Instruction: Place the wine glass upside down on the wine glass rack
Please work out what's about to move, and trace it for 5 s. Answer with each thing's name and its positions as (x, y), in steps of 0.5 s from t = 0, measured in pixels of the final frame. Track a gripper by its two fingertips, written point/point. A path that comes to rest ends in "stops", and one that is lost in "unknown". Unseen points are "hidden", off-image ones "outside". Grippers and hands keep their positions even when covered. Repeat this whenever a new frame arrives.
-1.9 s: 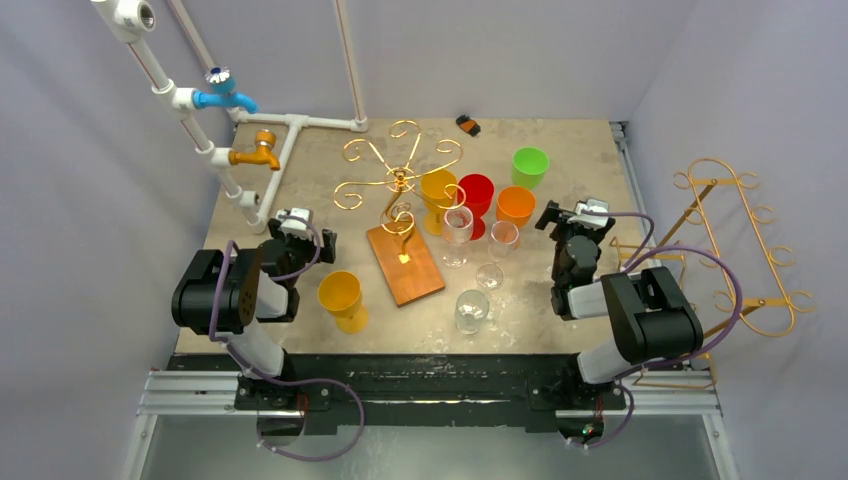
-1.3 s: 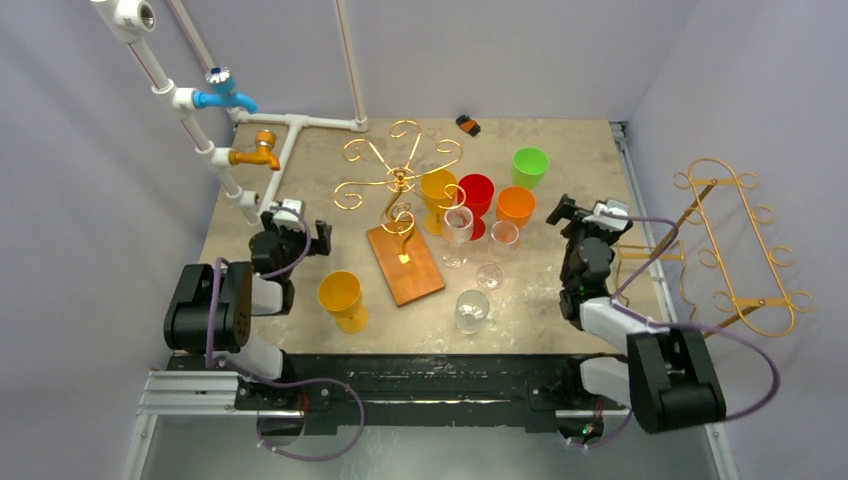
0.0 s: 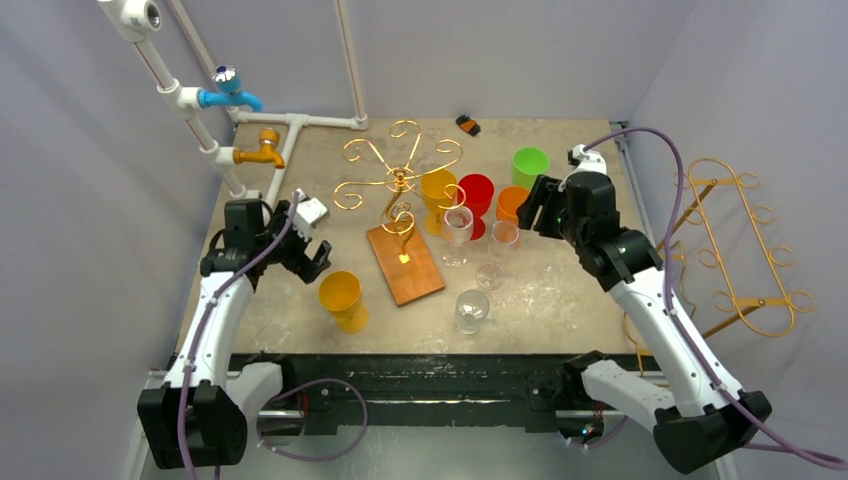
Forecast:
clear champagne flute: (498, 253) (498, 253) (492, 252) (511, 216) (531, 186) (510, 152) (465, 130) (450, 121) (447, 136) (445, 132) (431, 151)
robot's left gripper: (303, 235)/(330, 263) (292, 190)/(324, 222) (292, 177)/(327, 208) (305, 179)/(334, 214) (318, 175)/(341, 212) (372, 161)/(389, 197) (384, 154)/(405, 188) (387, 137)/(408, 159) (399, 135)/(401, 136) (389, 105)/(392, 108) (374, 102)/(376, 107)
robot's right gripper: (520, 209)/(547, 214) (503, 223)/(527, 226) (515, 231)/(516, 231) (542, 201)/(543, 201) (583, 168)/(585, 168) (585, 143)/(587, 143) (516, 114)/(517, 114) (512, 105)/(513, 105) (504, 130)/(504, 130) (490, 144)/(517, 139) (504, 177)/(539, 158)

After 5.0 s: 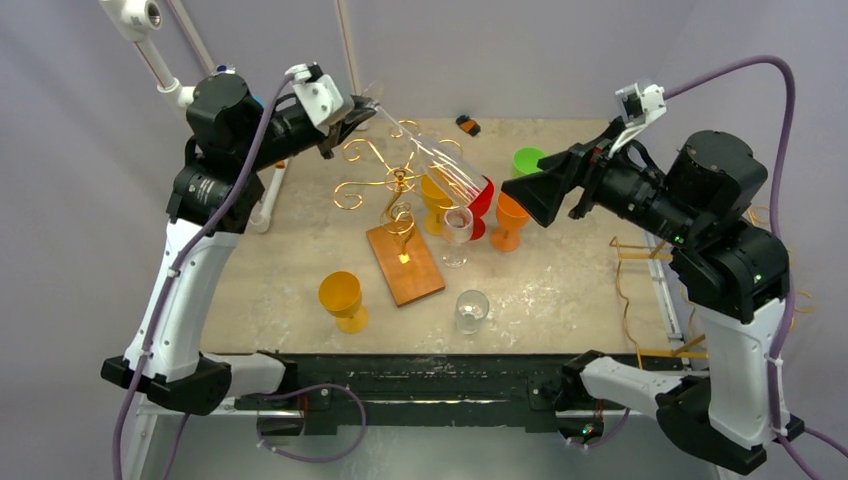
clear champagne flute: (429, 152) (418, 189) (413, 195) (425, 203) (424, 213) (410, 218) (396, 222) (382, 226) (396, 239) (400, 234) (393, 237)
robot's left gripper: (373, 103)/(375, 108) (375, 125)/(376, 130) (373, 134)/(375, 140) (350, 129)/(373, 191) (334, 166)/(361, 209) (329, 182)/(354, 212) (332, 187)/(349, 206) stops
robot's right gripper: (503, 178)/(538, 157) (422, 204)/(445, 177) (419, 229)/(428, 213) (427, 237)/(445, 224) (423, 251)/(444, 238) (402, 256)/(423, 242) (395, 269)/(416, 253) (383, 271)/(403, 253) (388, 276)/(409, 259) (390, 270)/(411, 254) (385, 269)/(406, 251)

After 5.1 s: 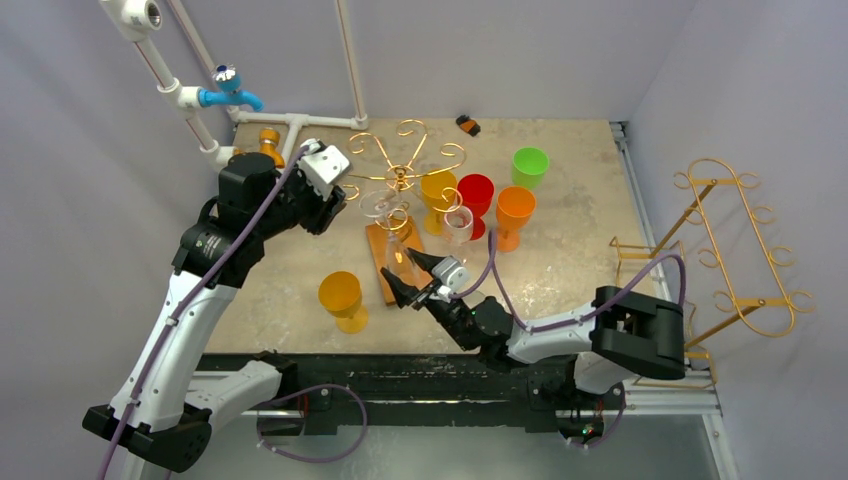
robot's left gripper: (331, 188)/(344, 202) (329, 187)/(343, 201) (328, 188)/(342, 202) (328, 189)/(342, 202) (328, 189)/(342, 202) (328, 187)/(341, 200) (328, 187)/(341, 200) (325, 185)/(342, 201) (310, 182)/(341, 210) (319, 184)/(345, 210) (327, 181)/(348, 202)
robot's right gripper: (383, 267)/(405, 249) (386, 270)/(407, 253) (382, 271)/(403, 252) (375, 259)/(398, 240) (388, 252)/(411, 236) (389, 257)/(412, 241) (385, 260)/(414, 241) (400, 248)/(437, 225) (414, 246)/(451, 221) (430, 154)/(472, 147) (439, 136)/(475, 129)

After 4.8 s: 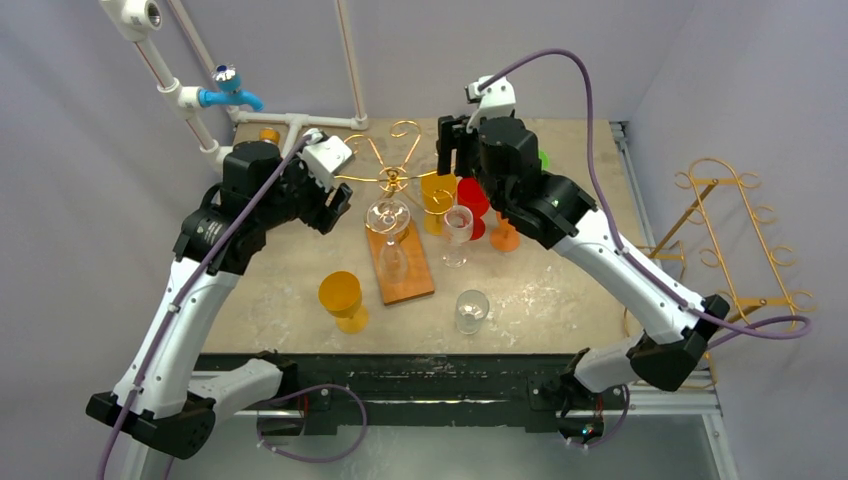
clear champagne flute: (391, 240) (386, 239) (379, 230) (371, 236) stops
yellow plastic wine glass: (343, 301) (343, 301) (343, 301) (343, 301) (343, 301) (343, 301) (334, 295) (325, 288) (309, 275) (252, 219) (280, 152)
robot's left gripper: (326, 181)/(348, 204) (326, 178)/(347, 198) (323, 166)/(344, 184) (312, 162)/(344, 190) (297, 167)/(334, 198) (291, 217)/(325, 249) (308, 260)/(331, 292) (316, 279)/(324, 291) (307, 258)/(307, 260) (224, 205)/(225, 207) (251, 169)/(254, 170)
robot's right gripper: (440, 140)/(477, 134) (433, 145)/(456, 139) (439, 152)/(457, 147) (439, 156)/(454, 152) (433, 157)/(463, 150) (437, 149)/(475, 141) (453, 140)/(494, 135) (459, 140)/(500, 136) (450, 134)/(491, 128) (438, 126)/(485, 118) (409, 104)/(443, 101)

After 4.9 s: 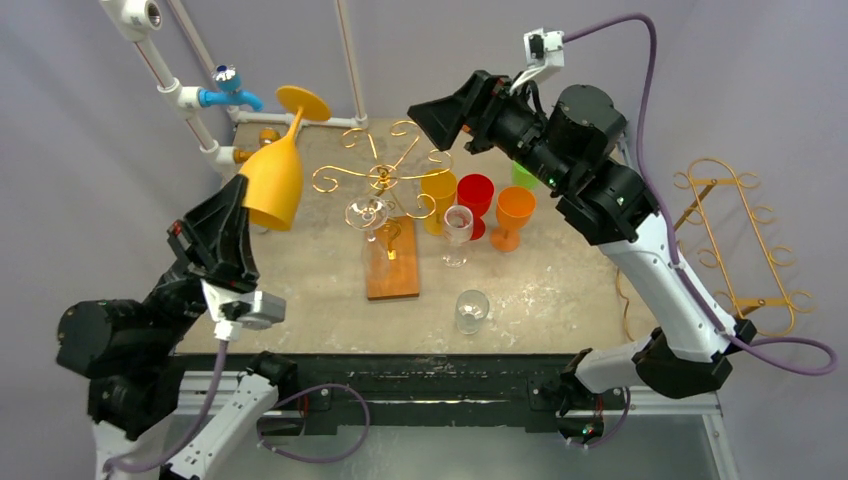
yellow plastic wine glass: (280, 160) (282, 91) (290, 99) (311, 99) (391, 124) (464, 181) (471, 183) (450, 214) (420, 232) (399, 241) (399, 243)
robot's left gripper: (247, 176)/(250, 177) (257, 128)/(260, 128) (269, 140)/(271, 140) (269, 140)/(275, 139) (264, 148)/(300, 186) (287, 175)/(320, 221) (287, 175)/(320, 214) (311, 107)/(352, 157) (367, 132)/(388, 176) (360, 144)/(379, 195) (358, 161)/(374, 213)
robot's right gripper: (412, 106)/(449, 103) (337, 126)/(352, 117) (304, 137)/(309, 122) (275, 145)/(276, 135) (392, 126)/(412, 111) (438, 215)/(465, 199) (446, 213)/(475, 196) (444, 254)/(468, 227) (417, 270)/(437, 236) (403, 283)/(420, 249) (409, 285)/(427, 250)

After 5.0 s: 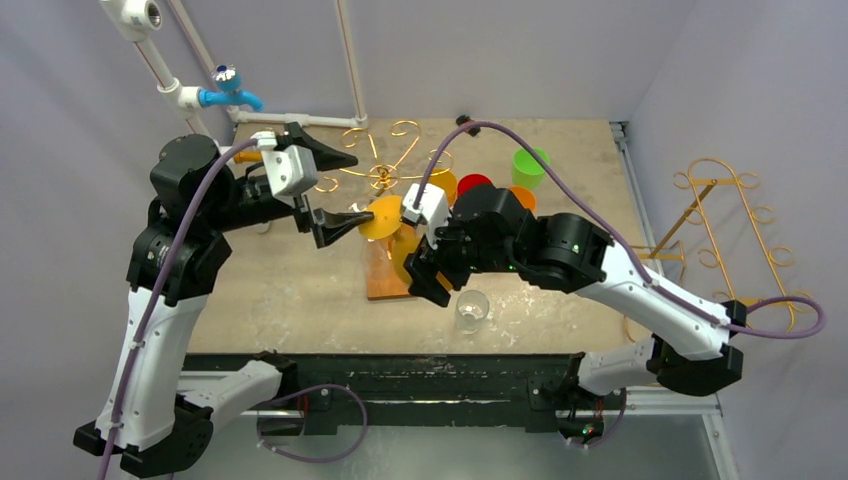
yellow plastic wine glass: (399, 243) (446, 222) (446, 210) (440, 211) (431, 215) (428, 216) (423, 222) (431, 228) (432, 232) (427, 231) (424, 223)
robot's left gripper: (358, 161)/(374, 214) (344, 154)/(367, 206) (328, 150)/(358, 201) (326, 154)/(356, 204) (327, 159)/(356, 207) (325, 162)/(353, 199) (308, 158)/(337, 186) (308, 164)/(336, 190) stops
robot's right gripper: (411, 285)/(428, 250) (444, 259)/(470, 231) (456, 239)/(485, 217) (440, 248)/(466, 225) (430, 251)/(455, 228) (429, 251)/(454, 228) (422, 258)/(446, 234) (427, 264)/(451, 239) (421, 266)/(445, 244) (420, 272)/(452, 246) (445, 275)/(474, 248)

